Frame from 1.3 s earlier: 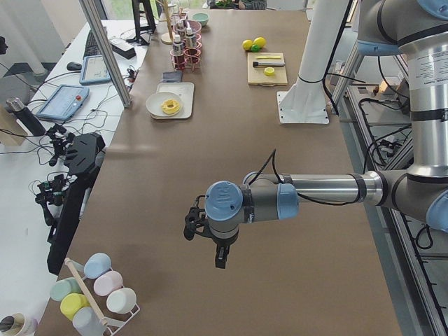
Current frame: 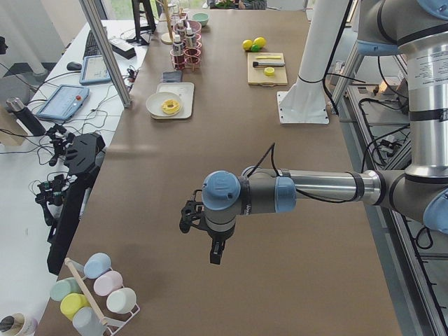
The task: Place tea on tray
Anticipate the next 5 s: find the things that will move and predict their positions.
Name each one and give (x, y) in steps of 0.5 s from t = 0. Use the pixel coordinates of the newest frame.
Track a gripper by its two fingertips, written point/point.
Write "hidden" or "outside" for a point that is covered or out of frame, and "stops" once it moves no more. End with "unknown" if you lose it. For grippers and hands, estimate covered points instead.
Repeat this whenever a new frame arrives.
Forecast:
robot's left gripper: (217, 258)/(223, 230) (214, 256)/(221, 229) (204, 256)/(214, 230) (192, 241)/(205, 217) (177, 202)/(189, 180) (178, 178)/(191, 159) stops
robot's right gripper: (241, 12)/(242, 6) (241, 12)/(242, 6) (241, 12)/(242, 7) (234, 11)/(234, 6) (216, 22)/(217, 17) (201, 34)/(204, 29) (196, 38)/(198, 31) (193, 36)/(195, 31) stops

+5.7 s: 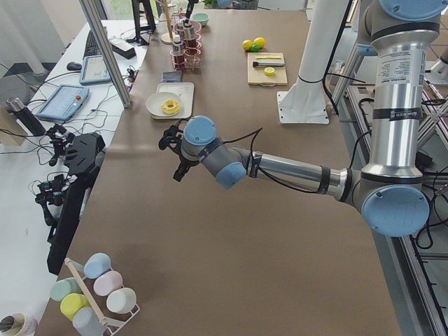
tea bottle with white cap: (190, 37) (195, 43) (200, 49) (205, 56) (218, 80) (221, 86) (224, 92) (224, 95) stops
robot's left gripper: (180, 176)/(193, 158) (180, 176)/(193, 158) (181, 174)/(193, 156) (181, 173)/(193, 154) (183, 182)/(194, 163) (186, 186)/(197, 167) (186, 187)/(197, 168) (186, 187)/(197, 168) (186, 187)/(197, 168) (184, 181)/(195, 162) (186, 145)/(194, 126)
robot's right gripper: (189, 25)/(190, 23) (189, 8)/(190, 6) (190, 6)/(192, 4) (202, 36)/(204, 34) (214, 62)/(215, 59) (220, 72)/(222, 69) (221, 76)/(222, 73) (221, 78)/(222, 75) (219, 78)/(222, 72) (209, 64)/(214, 56) (206, 47)/(210, 40)

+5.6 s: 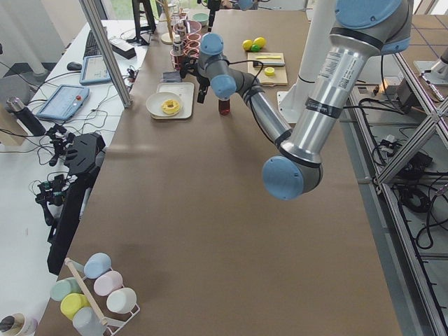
tea bottle with white cap: (224, 97) (224, 97) (224, 97) (224, 97) (224, 97) (224, 97) (224, 97) (220, 93) (210, 81) (200, 68) (190, 68)
robot's left gripper: (200, 103)/(205, 87) (217, 81)/(220, 67) (221, 79)/(224, 68) (217, 85)/(220, 75) (224, 86)/(227, 76) (223, 86)/(224, 77) (222, 86)/(224, 78) (220, 84)/(221, 80) (215, 74)/(215, 70) (197, 53)/(198, 50) (183, 45)/(183, 42)
robot's right gripper: (211, 34)/(213, 28) (224, 19)/(223, 13) (231, 15)/(231, 10) stops

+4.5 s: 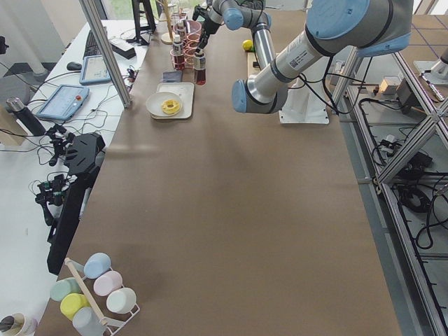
tea bottle with white cap: (199, 68) (189, 68) (179, 68) (173, 70) (174, 74) stops
robot's left gripper: (197, 53)/(197, 49) (182, 45)/(183, 42) (173, 50)/(173, 47) (169, 57)/(171, 54) (171, 60)/(172, 57) (171, 60)/(173, 57) (169, 58)/(172, 52) (162, 56)/(167, 46) (157, 89)/(166, 78) (146, 143)/(160, 130) (165, 202)/(178, 185)

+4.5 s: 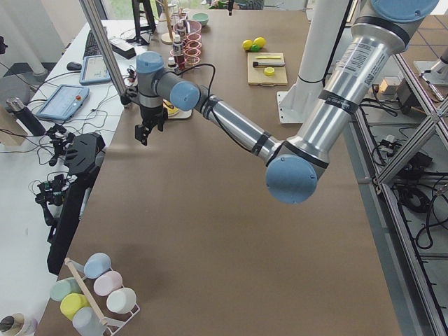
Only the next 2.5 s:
robot's left gripper: (145, 145)/(160, 133) (166, 204)/(179, 187) (184, 234)/(196, 212) (191, 244)/(201, 221) (196, 248)/(205, 225) (198, 250)/(207, 226)

